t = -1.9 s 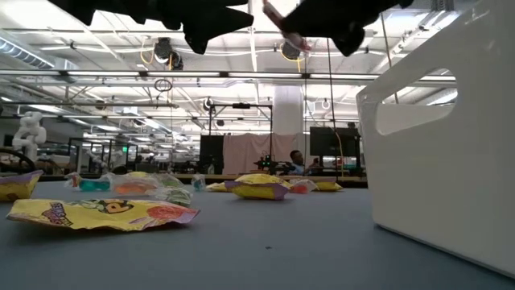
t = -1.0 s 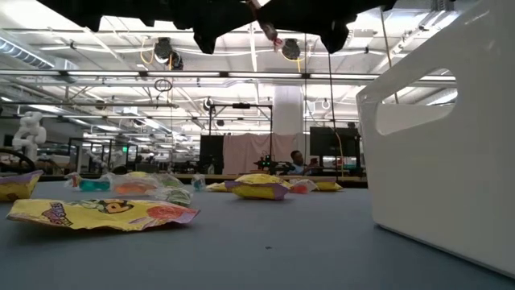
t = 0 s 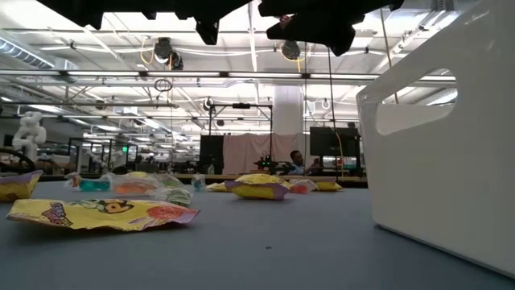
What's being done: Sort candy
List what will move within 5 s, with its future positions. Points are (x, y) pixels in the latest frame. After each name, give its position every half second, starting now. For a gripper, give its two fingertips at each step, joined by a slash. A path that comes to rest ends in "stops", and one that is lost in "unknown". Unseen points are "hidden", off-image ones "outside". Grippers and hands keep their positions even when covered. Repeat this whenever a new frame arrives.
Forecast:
pink wrapped candy roll: (280, 10) (253, 85) (225, 160) (217, 180) (215, 187) (212, 193) (212, 166) (212, 139) (210, 129) (208, 131) (206, 133)
robot's left gripper: outside outside (249, 5)/outside (200, 105)/(188, 104) (202, 160)/(186, 163) (209, 192)/(194, 197) (202, 197)/(199, 198) (203, 146)/(199, 145) (201, 131)/(196, 130) (201, 133)/(195, 132) (213, 123)/(202, 119)
robot's right gripper: (259, 22)/(267, 41) (262, 27)/(262, 29) (267, 15)/(268, 18) (261, 50)/(264, 57) (220, 88)/(228, 93) (229, 85)/(236, 90) (230, 85)/(237, 90) (235, 124)/(247, 125) (207, 124)/(223, 130) (210, 138)/(212, 138) (213, 137)/(215, 138)

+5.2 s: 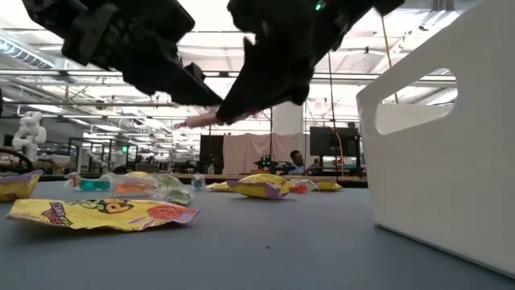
pink wrapped candy roll: (216, 118) (263, 19) (304, 39) hidden (352, 3) hidden hidden hidden hidden (341, 23) hidden
robot's left gripper: (220, 101)/(203, 91) (207, 85)/(186, 73) (207, 63)/(184, 45) (197, 54)/(170, 30) (200, 49)/(173, 25) stops
robot's right gripper: (224, 122)/(226, 123) (270, 32)/(271, 33) (308, 46)/(307, 47) outside/(363, 3) (343, 1)/(343, 5) outside outside outside (343, 6)/(342, 11) (342, 24)/(342, 29) outside

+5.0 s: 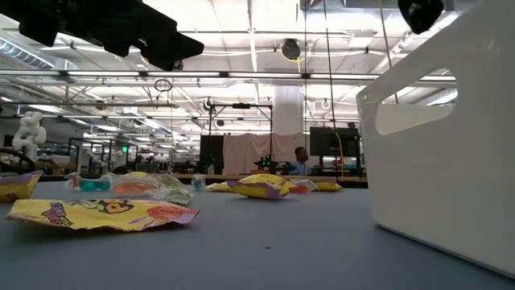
robot's left gripper: (201, 47)/(174, 27) (202, 48)/(176, 28) (205, 64)/(186, 47) (212, 93)/(203, 86) (216, 100)/(204, 96) (249, 143)/(236, 152) (265, 174)/(251, 187) (258, 182)/(246, 195) (254, 187)/(253, 188) (249, 149)/(249, 149) (245, 167)/(240, 174)
robot's right gripper: outside (446, 87)/(446, 89) (466, 119)/(467, 122) (409, 36)/(410, 49) outside/(336, 4) outside/(301, 12) outside/(308, 7) outside/(311, 11) outside/(311, 12) (306, 11)/(310, 26) (303, 17)/(308, 31)

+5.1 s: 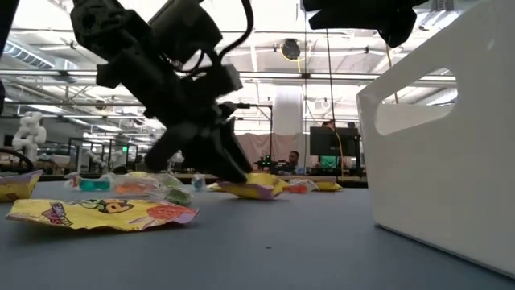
yellow and purple candy packet: (252, 186) (257, 187) (255, 188) (261, 187) (261, 185) (265, 179) (278, 128) (270, 88) (262, 48) (261, 41) (260, 34)
robot's left gripper: (248, 170)/(242, 181) (247, 176)/(239, 190) (241, 169)/(236, 181) (249, 184)/(241, 201) (248, 174)/(244, 182) (250, 166)/(247, 172) (261, 115)/(260, 120) (251, 50)/(246, 52) (248, 37)/(243, 41) (243, 38)/(239, 43) (237, 28)/(234, 31)
robot's right gripper: (303, 17)/(308, 32) (303, 17)/(308, 32) (303, 16)/(308, 31) (303, 17)/(308, 32) (304, 18)/(308, 33) (303, 16)/(308, 32) (303, 17)/(308, 32) (290, 38)/(304, 64) (255, 49)/(270, 86) (260, 62)/(265, 74) (262, 63)/(263, 63)

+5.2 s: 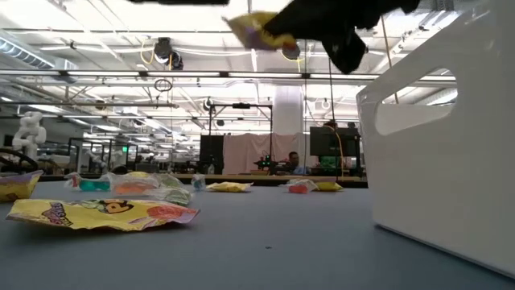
robot's left gripper: outside (196, 0)/outside (189, 9)/(185, 3) (186, 8)/(179, 0) (184, 12)/(178, 6) stops
robot's right gripper: (266, 39)/(266, 39) outside outside outside outside outside outside outside outside outside outside

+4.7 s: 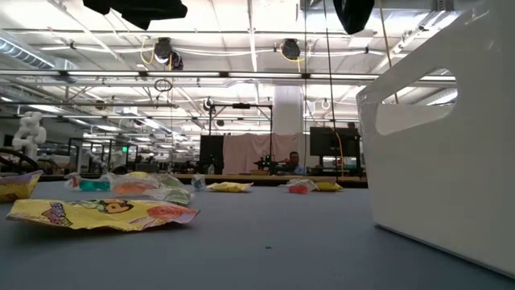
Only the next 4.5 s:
robot's left gripper: (186, 11)/(179, 5) (186, 12)/(180, 6) (187, 13)/(182, 8) (207, 51)/(205, 48) (219, 95)/(219, 96) (221, 148)/(225, 157) (233, 171)/(234, 175) (228, 187)/(228, 194) (229, 193)/(226, 197) (231, 189)/(229, 191)
robot's right gripper: outside outside (493, 38)/(492, 40) (502, 99)/(494, 106) outside/(490, 94) outside outside outside outside outside

